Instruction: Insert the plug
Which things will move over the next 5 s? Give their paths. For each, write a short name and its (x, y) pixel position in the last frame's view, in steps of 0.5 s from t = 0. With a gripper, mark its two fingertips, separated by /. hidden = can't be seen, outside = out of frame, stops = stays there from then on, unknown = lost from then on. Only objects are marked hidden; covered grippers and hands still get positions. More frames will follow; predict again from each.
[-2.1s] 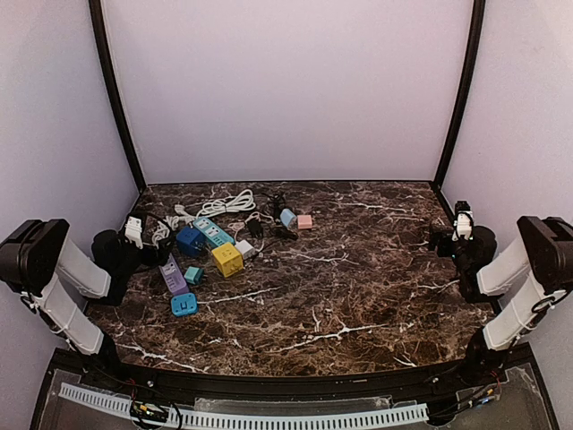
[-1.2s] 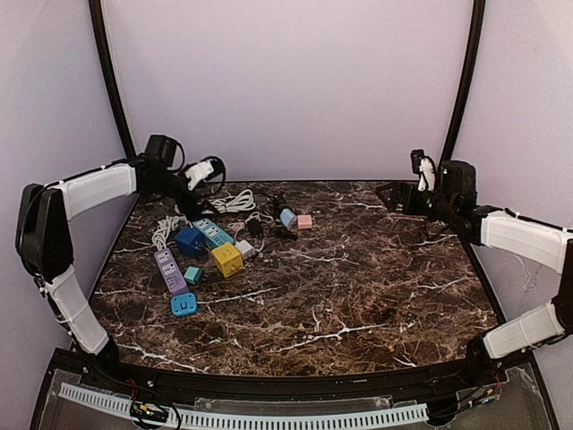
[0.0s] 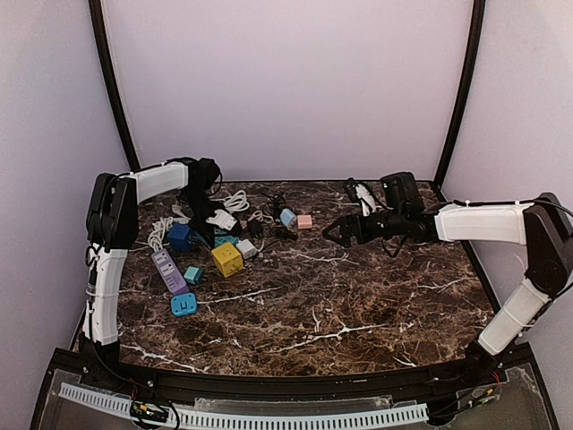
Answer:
teal power strip: (219, 236) (210, 178) (217, 176) (221, 190) (215, 192) (212, 210) (272, 275) (310, 290) (323, 290) stops
left gripper: (210, 245)/(225, 231) (212, 187)/(220, 173) (221, 183)/(228, 169) (218, 187)/(221, 166) (192, 158)/(189, 122) (159, 147)/(156, 110) (152, 201)/(171, 193) (158, 219)/(177, 213) (160, 221)/(179, 215) (161, 242)/(177, 236) (163, 279)/(174, 276)
right gripper: (340, 246)/(322, 233) (338, 205)/(321, 190) (283, 184)/(268, 170) (252, 189)/(241, 176) (248, 187)/(233, 175) (249, 202)/(230, 191) (305, 265)/(287, 257) (342, 282)/(324, 274) (358, 281)/(338, 269) (360, 268)/(341, 256) (353, 243)/(341, 235)

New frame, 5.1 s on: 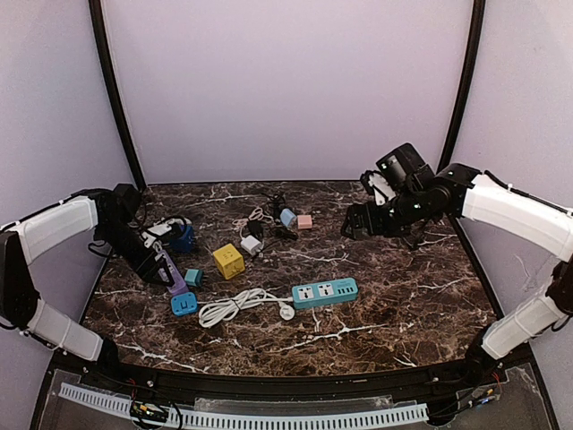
yellow cube socket: (228, 261) (228, 261) (228, 261) (228, 257) (229, 238) (250, 215) (270, 219) (265, 215) (263, 210) (259, 210) (263, 216)
left gripper: (163, 285)/(174, 281) (164, 280)/(176, 277) (204, 281)/(222, 276) (216, 271)/(231, 261) (223, 251)/(235, 235) (242, 228)/(251, 207) (261, 233)/(268, 205) (256, 229)/(263, 202) (253, 225)/(260, 198) (249, 224)/(256, 198) (247, 226)/(254, 197)
right gripper: (352, 239)/(341, 232) (345, 248)/(334, 242) (341, 250)/(330, 244) (337, 250)/(327, 243) (334, 240)/(321, 232) (301, 222)/(297, 208) (264, 222)/(271, 202) (260, 225)/(270, 205) (258, 229)/(272, 207) (253, 225)/(268, 205) (255, 229)/(272, 208)

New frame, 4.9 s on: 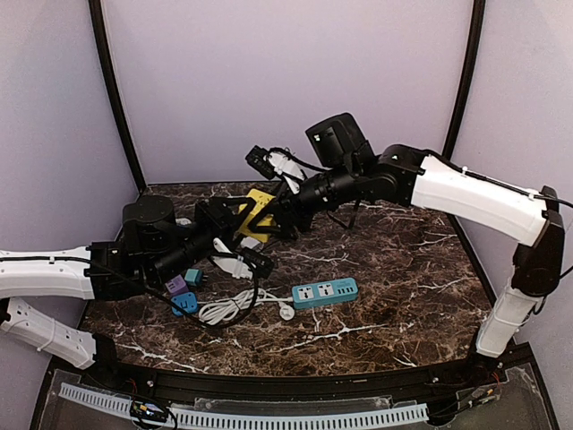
yellow cube socket: (258, 214) (286, 222) (317, 263) (324, 270) (328, 276) (325, 277) (320, 280) stops
left gripper: (249, 227)/(256, 201) (238, 221)/(244, 183) (190, 288)/(208, 273) (186, 292)/(204, 278) (183, 295)/(201, 281) (183, 295)/(201, 281) (182, 293)/(201, 280) (181, 281)/(201, 267) (178, 261)/(198, 245) (204, 231)/(219, 218) (246, 218)/(259, 212)
right gripper: (249, 228)/(266, 206) (280, 234)/(296, 214) (320, 274)/(325, 254) (327, 282)/(332, 261) (332, 288)/(336, 267) (328, 288)/(333, 268) (322, 293)/(329, 271) (317, 292)/(324, 270) (319, 289)/(328, 268) (342, 246)/(320, 234) (344, 231)/(331, 218)

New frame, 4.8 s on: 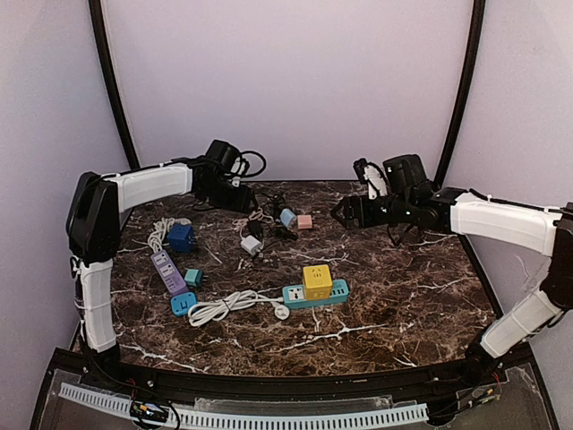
black power adapter with cable: (255, 228) (255, 228) (248, 230) (225, 238) (223, 239) (222, 240) (221, 239) (215, 205) (214, 213) (214, 218) (214, 219)
white charger: (252, 245) (252, 245) (249, 246) (235, 253) stops
left gripper: (245, 213)/(257, 205) (249, 228)/(262, 225) (242, 230)/(255, 226) (219, 237)/(231, 233) (210, 241)/(226, 232) (212, 245)/(227, 235) (216, 245)/(229, 236) (211, 212)/(223, 201) (217, 221)/(221, 204) (220, 227)/(221, 207) (220, 228)/(221, 208)
right gripper: (345, 228)/(330, 213) (343, 238)/(332, 227) (343, 240)/(332, 228) (342, 242)/(329, 230) (334, 246)/(319, 233) (329, 249)/(313, 236) (326, 249)/(310, 235) (323, 221)/(304, 204) (283, 208)/(262, 192) (242, 222)/(224, 205) (222, 229)/(213, 212)

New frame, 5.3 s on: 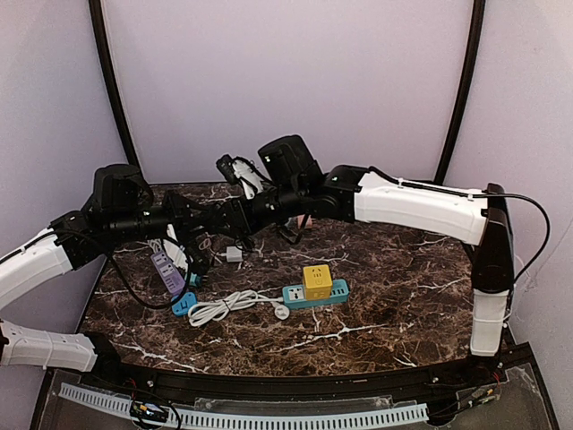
black power adapter with cable: (215, 219) (217, 217) (240, 208) (242, 207) (243, 208) (242, 205) (240, 196) (238, 201) (236, 205) stops
left gripper: (220, 228)/(221, 208) (217, 228)/(218, 206) (198, 231)/(204, 194) (206, 230)/(209, 189) (216, 228)/(217, 184) (228, 224)/(226, 179) (240, 207)/(238, 186) (242, 210)/(240, 193) (243, 214)/(241, 197) stops
right gripper: (214, 228)/(209, 212) (217, 227)/(212, 211) (245, 217)/(242, 198) (247, 218)/(246, 198) (248, 220)/(247, 200) (246, 220)/(248, 198) (239, 212)/(245, 190) (249, 216)/(254, 191) (255, 218)/(259, 195) (249, 213)/(253, 203) (249, 217)/(252, 203)

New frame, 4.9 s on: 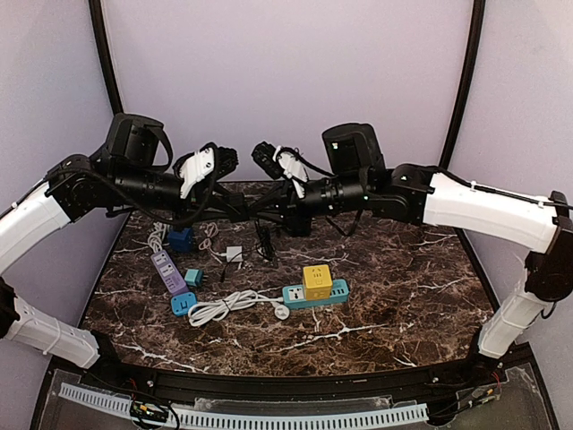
black power adapter with cable: (236, 207) (237, 210) (235, 212) (247, 174) (242, 162) (245, 165) (247, 168) (241, 199) (240, 220) (241, 213) (242, 206)
left gripper: (244, 216)/(242, 199) (243, 219)/(241, 202) (241, 221)/(239, 204) (244, 191)/(226, 158) (249, 167)/(231, 145) (250, 171)/(239, 152) (251, 175)/(246, 158) (244, 210)/(242, 189) (240, 230)/(239, 206) (240, 225)/(240, 196) (241, 221)/(242, 185)
right gripper: (249, 213)/(252, 204) (247, 225)/(250, 204) (239, 229)/(243, 210) (245, 193)/(250, 179) (237, 180)/(249, 169) (231, 190)/(250, 178) (224, 200)/(250, 189) (281, 228)/(283, 168) (273, 236)/(269, 185) (254, 233)/(253, 199) (246, 227)/(248, 197)

